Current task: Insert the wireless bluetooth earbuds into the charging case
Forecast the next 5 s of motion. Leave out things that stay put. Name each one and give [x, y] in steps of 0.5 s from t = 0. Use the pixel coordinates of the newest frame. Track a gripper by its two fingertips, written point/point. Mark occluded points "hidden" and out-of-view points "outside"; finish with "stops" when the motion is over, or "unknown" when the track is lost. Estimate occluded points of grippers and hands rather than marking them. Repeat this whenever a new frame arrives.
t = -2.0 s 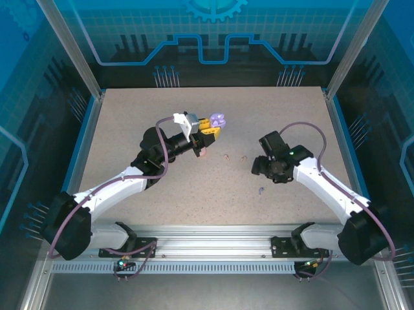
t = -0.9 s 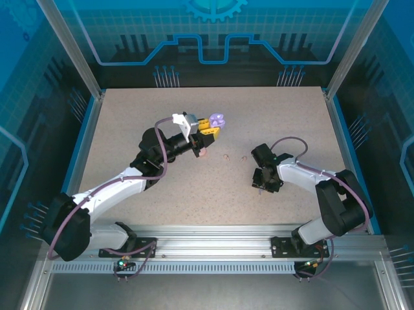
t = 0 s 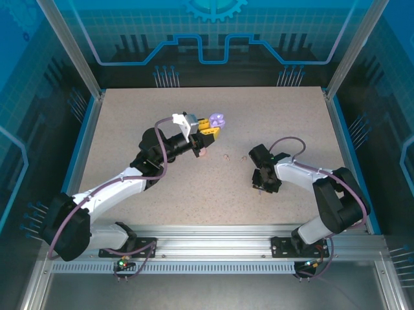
purple earbud: [261, 191] [261, 191] [260, 191] hidden hidden hidden [221, 121] [220, 120] [219, 122] [220, 124] [221, 126]
robot's right gripper: [258, 186]/[264, 188] [258, 187]/[264, 188] [259, 188]/[263, 189] [258, 181]/[260, 182] [250, 125]/[252, 126] [231, 108]/[233, 108] [224, 117]/[226, 116] [225, 115]/[226, 115] [224, 118]/[225, 118] [224, 121]/[226, 120] [218, 119]/[231, 116]

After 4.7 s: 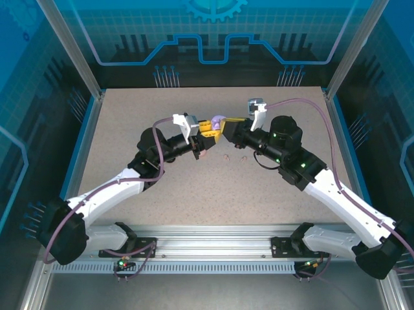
purple charging case: [218, 123] [219, 125] [220, 127] [223, 131] [223, 132] [221, 134] [216, 135] [205, 135] [194, 134] [186, 139] [185, 139]
robot's left gripper: [218, 126]/[220, 130] [218, 125]/[221, 129] [220, 129]/[222, 133] [221, 131]/[223, 135] [222, 132]/[224, 135] [221, 132]/[223, 136] [219, 134]/[222, 137] [215, 140]/[218, 142] [194, 141]/[197, 141] [188, 140]/[190, 139] [177, 141]/[186, 135]
robot's right gripper: [222, 122]/[226, 121] [225, 111]/[239, 108] [223, 101]/[225, 101] [219, 114]/[220, 114] [232, 121]/[234, 121] [223, 122]/[225, 122] [224, 124]/[226, 124] [241, 126]/[246, 127] [239, 135]/[245, 137] [237, 137]/[243, 139] [232, 138]/[244, 141]

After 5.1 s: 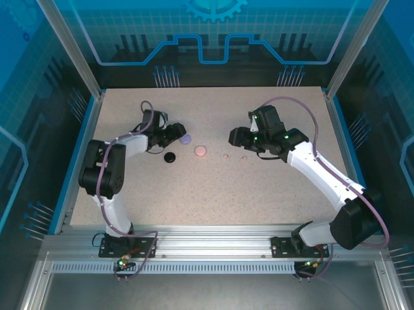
pink charging case: [201, 151] [201, 151] [201, 151] [201, 151] hidden hidden [209, 180] stops
robot's left gripper: [174, 139]/[184, 132] [186, 129]/[198, 125] [191, 147]/[205, 149] [195, 149]/[208, 153] [199, 150]/[207, 153] [203, 171]/[211, 172] [196, 177]/[210, 176] [168, 150]/[188, 143] [153, 146]/[170, 135] [154, 145]/[171, 134] [158, 144]/[173, 132]
robot's right gripper: [232, 138]/[244, 142] [229, 140]/[244, 144] [230, 144]/[247, 148] [230, 144]/[247, 148] [232, 143]/[249, 148] [233, 145]/[250, 150] [231, 153]/[248, 158] [209, 171]/[228, 176] [201, 176]/[218, 180] [203, 179]/[218, 183] [205, 180]/[215, 182]

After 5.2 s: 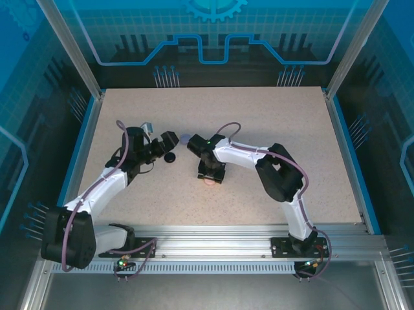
pink charging case: [210, 180] [212, 165] [215, 150] [216, 141] [214, 139] [214, 138] [211, 138] stops
robot's left gripper: [162, 148]/[176, 138] [182, 152]/[195, 147] [202, 151]/[209, 149] [209, 145]/[214, 144] [210, 142]/[215, 140] [213, 140]/[214, 139] [210, 142]/[212, 141] [208, 140]/[209, 140] stops
robot's right gripper: [206, 179]/[215, 181] [220, 145]/[227, 151] [218, 136]/[225, 145] [211, 136]/[218, 144] [210, 136]/[216, 145] [211, 135]/[217, 144] [226, 120]/[236, 134] [220, 133]/[232, 135] [213, 139]/[223, 138] [223, 144]/[232, 145] [219, 141]/[226, 141]

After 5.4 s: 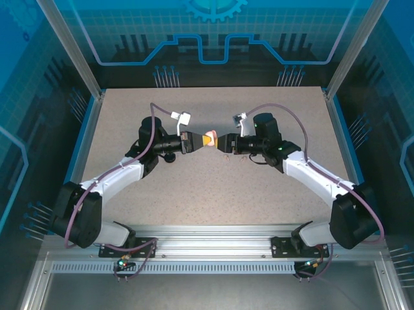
pink charging case: [211, 139] [211, 138] [213, 136] [217, 132] [221, 131] [217, 134] [216, 134] [216, 134] [216, 134] [215, 133] [211, 134]
robot's left gripper: [208, 139]/[209, 139] [209, 139]/[209, 140] [208, 139]/[212, 140] [201, 125]/[210, 129] [206, 124]/[213, 129] [212, 135]/[215, 137] [214, 138]/[216, 140] [216, 140]/[217, 141] [216, 140]/[217, 140] [216, 139]/[217, 139] [212, 140]/[213, 142]
robot's right gripper: [215, 143]/[222, 143] [215, 140]/[219, 140] [216, 138]/[216, 138] [228, 131]/[228, 131] [227, 130]/[227, 130] [222, 133]/[223, 133] [221, 133]/[222, 133] [221, 133]/[221, 133] [222, 133]/[222, 133] [223, 130]/[227, 127] [230, 117]/[243, 111]

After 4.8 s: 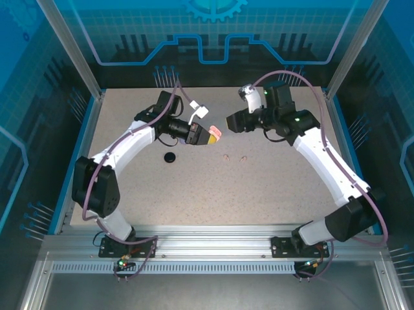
pink charging case: [214, 134] [206, 133] [193, 128] [187, 126] [183, 125] [183, 124] [184, 123] stops
robot's left gripper: [214, 140]/[215, 141] [207, 139]/[208, 141] [195, 132]/[198, 134] [183, 130]/[187, 132] [182, 128]/[185, 130] [191, 128]/[194, 131] [189, 124]/[193, 127] stops
robot's right gripper: [227, 120]/[238, 115] [237, 116]/[251, 113] [238, 124]/[253, 126] [229, 132]/[245, 136] [220, 144]/[233, 144] [220, 152]/[231, 149] [220, 155]/[230, 153] [222, 156]/[230, 154] [223, 157]/[230, 155] stops

